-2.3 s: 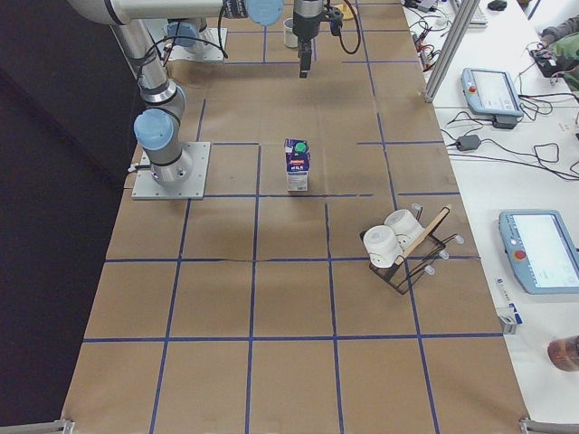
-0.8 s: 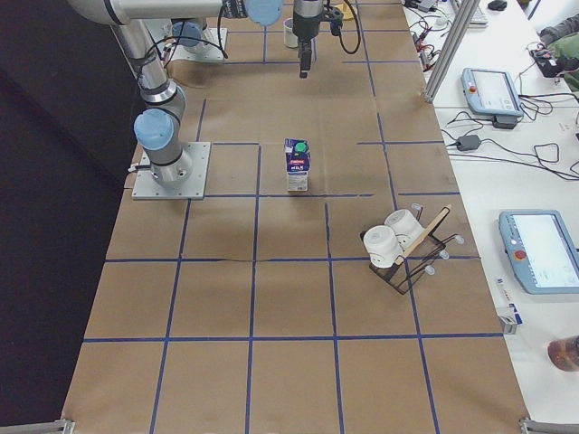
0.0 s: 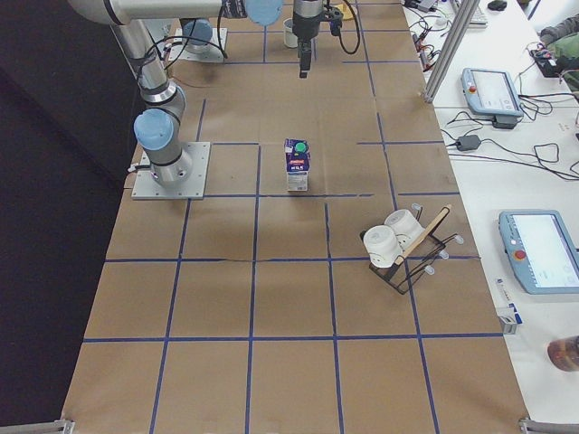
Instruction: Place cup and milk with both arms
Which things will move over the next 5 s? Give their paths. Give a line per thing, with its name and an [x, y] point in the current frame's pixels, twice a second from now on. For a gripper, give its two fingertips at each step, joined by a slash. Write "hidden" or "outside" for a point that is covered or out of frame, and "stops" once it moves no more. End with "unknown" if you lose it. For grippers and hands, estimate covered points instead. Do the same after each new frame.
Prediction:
white mug: [294, 33] [294, 33] [295, 33] [295, 32] [296, 31] [303, 32] [312, 33] [318, 41] [325, 49] [334, 57] [342, 64]
robot's left gripper: outside/[298, 8] [294, 5]/[292, 14] [297, 11]/[295, 20] [298, 17]/[297, 26] [295, 23]/[295, 26] [298, 23]/[298, 23] [310, 25]/[310, 25] [319, 35]/[319, 35] [322, 40]/[322, 40] [331, 45]/[331, 46] [339, 53]/[339, 54]

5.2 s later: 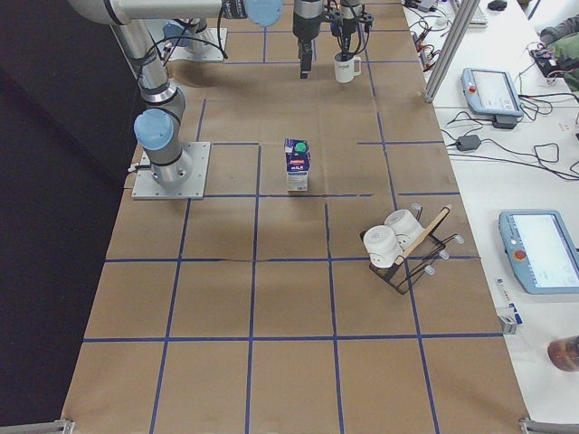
white mug: [346, 68] [352, 76] [355, 79] stops
robot's left gripper: [343, 58]/[343, 59] [350, 69]/[350, 69] [353, 71]/[352, 72] [352, 65]/[352, 73] [342, 34]/[341, 46] outside/[317, 1] outside outside outside outside outside
robot's right gripper: [302, 60]/[303, 78] [302, 60]/[303, 78] [302, 60]/[303, 78] [302, 60]/[303, 78] [301, 66]/[303, 85] [300, 70]/[302, 89] [305, 90]/[307, 111] [307, 112]/[311, 134] [302, 133]/[305, 155] [299, 144]/[301, 165] [302, 142]/[303, 163]

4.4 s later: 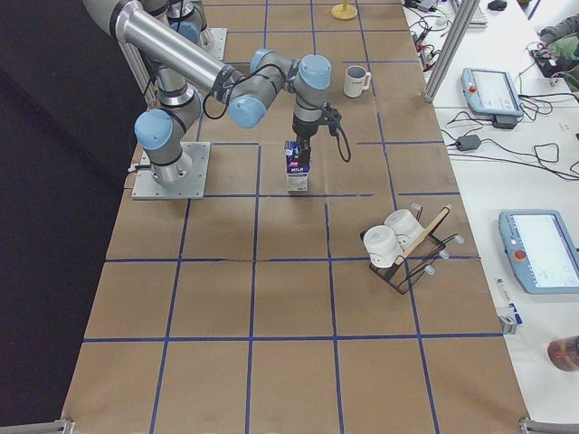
blue and white milk carton: [297, 165] [298, 165] [297, 165] [296, 164] [295, 163] [299, 162] [305, 161] [327, 136] [350, 110] [360, 94] [356, 89]
robot's right gripper: [299, 144]/[300, 165] [302, 143]/[302, 164] [303, 139]/[304, 160] [302, 142]/[303, 164] [303, 144]/[303, 166] [297, 144]/[297, 165] [297, 151]/[297, 160] [320, 131]/[321, 139] [351, 97]/[352, 104] [364, 80]/[365, 85] [357, 78]/[358, 84]

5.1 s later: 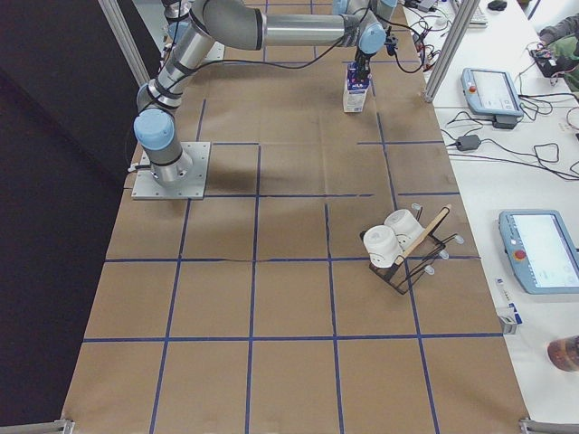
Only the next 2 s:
robot's right gripper: [356, 78]/[357, 84] [358, 71]/[360, 85] [358, 56]/[361, 72] [331, 55]/[334, 72] [301, 64]/[300, 81]

